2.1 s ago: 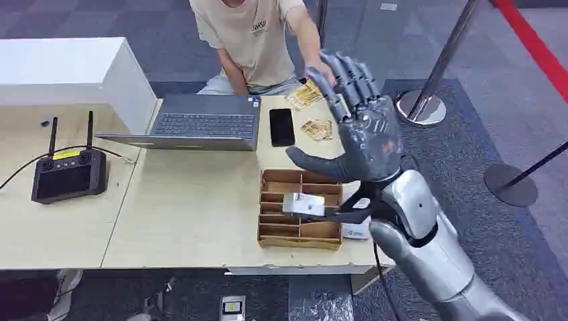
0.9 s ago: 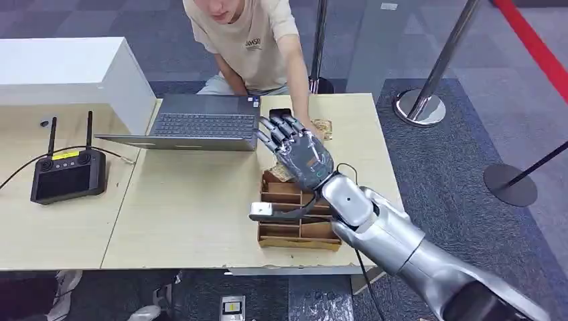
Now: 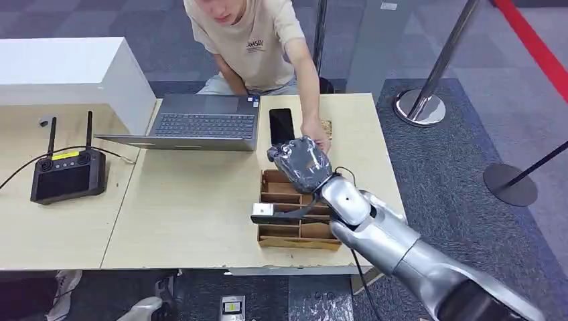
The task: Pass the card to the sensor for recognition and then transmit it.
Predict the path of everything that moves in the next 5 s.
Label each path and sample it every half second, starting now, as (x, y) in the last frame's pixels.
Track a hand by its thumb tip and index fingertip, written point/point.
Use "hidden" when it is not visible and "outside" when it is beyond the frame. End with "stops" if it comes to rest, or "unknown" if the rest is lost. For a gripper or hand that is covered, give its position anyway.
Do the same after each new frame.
yellow printed card: hidden hidden (283, 176) (294, 177) (321, 175) hidden hidden hidden hidden (370, 173) (383, 188)
small pile of yellow cards: (318, 129) (318, 129) (318, 129) (317, 129) (316, 129) (316, 129) (316, 129) (316, 130) (319, 135) (323, 141) (323, 142)
right gray robot hand: (284, 168)/(270, 157) (281, 173)/(259, 146) (288, 182)/(253, 136) (303, 182)/(282, 137) (327, 181)/(309, 132) (337, 178)/(318, 136) (336, 175)/(321, 148) (335, 173)/(323, 157) (341, 168)/(331, 156) (361, 170)/(358, 162) (375, 185)/(376, 176)
human hand on the left: (303, 154)/(311, 163) (298, 157)/(305, 164) (295, 159)/(302, 166) (300, 158)/(308, 166) (317, 154)/(327, 162) (325, 149)/(335, 157) (323, 145)/(332, 152) (317, 137)/(326, 145) (305, 128)/(318, 139) (310, 136)/(324, 144) (310, 137)/(324, 145)

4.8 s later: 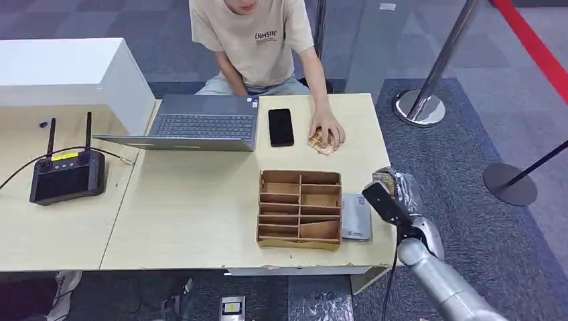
yellow printed card: (383, 185) (381, 192) (379, 198) (377, 205) (380, 195) (367, 198) (357, 207) (356, 210) (357, 216) (361, 214) (360, 212)
right gray robot hand: (376, 182)/(377, 174) (374, 189)/(375, 180) (372, 196)/(372, 187) (369, 203)/(370, 193) (372, 192)/(373, 183) (359, 196)/(360, 186) (349, 205)/(350, 193) (347, 207)/(349, 196) (347, 211)/(347, 200) (351, 209)/(350, 198) (356, 206)/(358, 194)

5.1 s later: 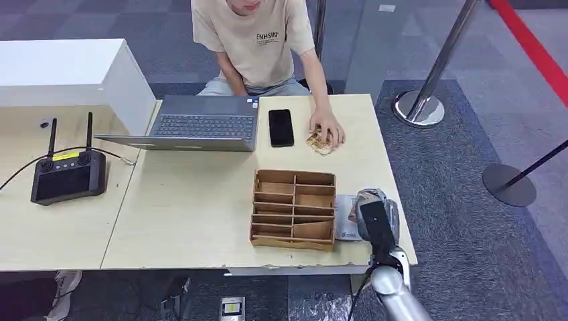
yellow printed card: (359, 212) (353, 217) (354, 218) hidden (350, 192) (350, 141) (308, 103) (275, 109) hidden hidden hidden
right gray robot hand: (357, 206)/(360, 193) (350, 209)/(351, 197) (347, 210)/(348, 198) (344, 209)/(346, 197) (349, 184)/(347, 176) (350, 130)/(349, 122) (304, 96)/(301, 85) (266, 113)/(261, 102) (262, 127)/(253, 116) (269, 136)/(260, 119) (280, 136)/(268, 92)
human hand on the left: (311, 133)/(322, 142) (313, 134)/(323, 143) (313, 135)/(324, 143) (313, 135)/(323, 144) (314, 134)/(323, 143) (315, 132)/(323, 139) (306, 106)/(315, 113) (290, 119)/(298, 129) (268, 131)/(275, 144) (267, 130)/(276, 143) (300, 117)/(309, 125)

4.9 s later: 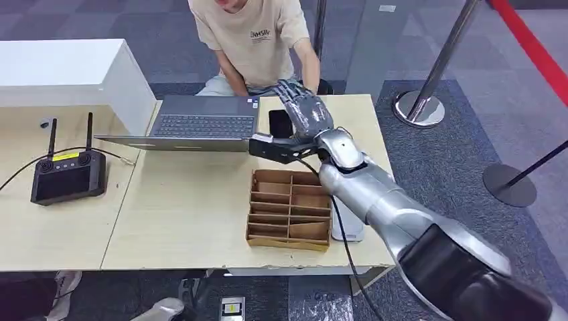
yellow printed card: hidden hidden (327, 134) (327, 135) (321, 141) (298, 168) (300, 196) hidden hidden hidden hidden
right gray robot hand: (273, 136)/(263, 90) (305, 139)/(289, 99) (326, 153)/(302, 120) (334, 161)/(303, 127) (343, 166)/(303, 125) (357, 164)/(304, 112) (316, 177)/(298, 111) (289, 186)/(294, 117) (276, 194)/(292, 123) (269, 206)/(291, 135) (276, 220)/(292, 157)
human hand on the left: (297, 116)/(306, 124) (311, 123)/(319, 130) (314, 123)/(321, 131) (311, 125)/(319, 132) (308, 131)/(315, 138) (294, 159)/(303, 166) (293, 190)/(301, 196) (298, 199)/(302, 211) (308, 158)/(318, 168) (312, 132)/(324, 143) (308, 136)/(323, 147)

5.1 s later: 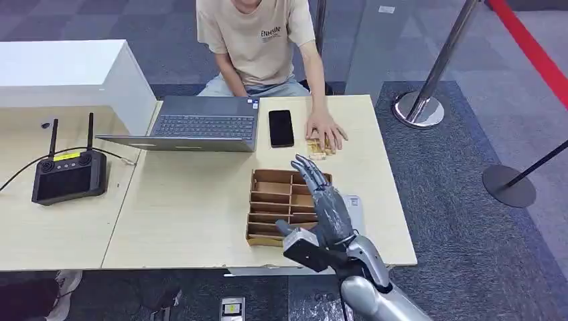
yellow printed card: hidden hidden hidden hidden hidden hidden hidden hidden (290, 171) (265, 112) hidden
brown compartment organizer: (289, 210) (289, 210) (289, 210) (289, 210) (289, 217) (288, 229) (288, 239) stops
right gray robot hand: (278, 223)/(292, 162) (286, 225)/(297, 168) (289, 227)/(296, 178) (292, 228)/(295, 188) (294, 229)/(293, 197) (295, 230)/(291, 205) (293, 224)/(286, 206) (282, 192)/(273, 183) (272, 160)/(261, 159) (253, 85)/(243, 82) (256, 100)/(245, 85)
human hand on the left: (307, 137)/(322, 149) (312, 137)/(322, 146) (314, 137)/(322, 146) (315, 137)/(322, 146) (316, 137)/(322, 146) (316, 137)/(323, 146) (315, 136)/(322, 146) (310, 131)/(317, 141) (305, 127)/(311, 137) (260, 134)/(271, 145) (264, 138)/(273, 150)

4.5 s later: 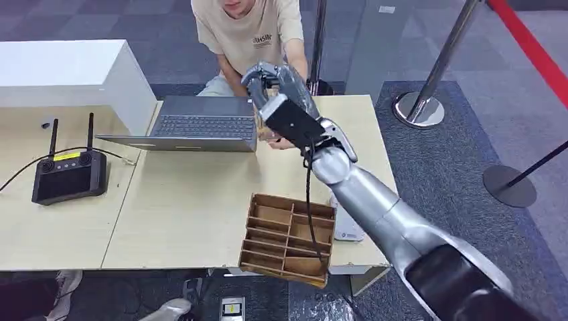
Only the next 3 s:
yellow printed card: (265, 112) hidden hidden hidden hidden hidden (273, 121)
brown compartment organizer: (288, 239) (287, 239) (287, 239) (287, 239) (288, 235) (289, 207) (289, 206)
right gray robot hand: (253, 85)/(243, 82) (256, 100)/(245, 85) (259, 116)/(247, 88) (263, 131)/(249, 90) (252, 132)/(249, 67) (321, 104)/(337, 52) (410, 153)/(442, 103)
human hand on the left: (260, 134)/(271, 145) (264, 138)/(273, 150) (268, 143)/(276, 155) (272, 147)/(279, 160) (297, 179)/(283, 200) (283, 169)/(293, 176) (272, 133)/(276, 142)

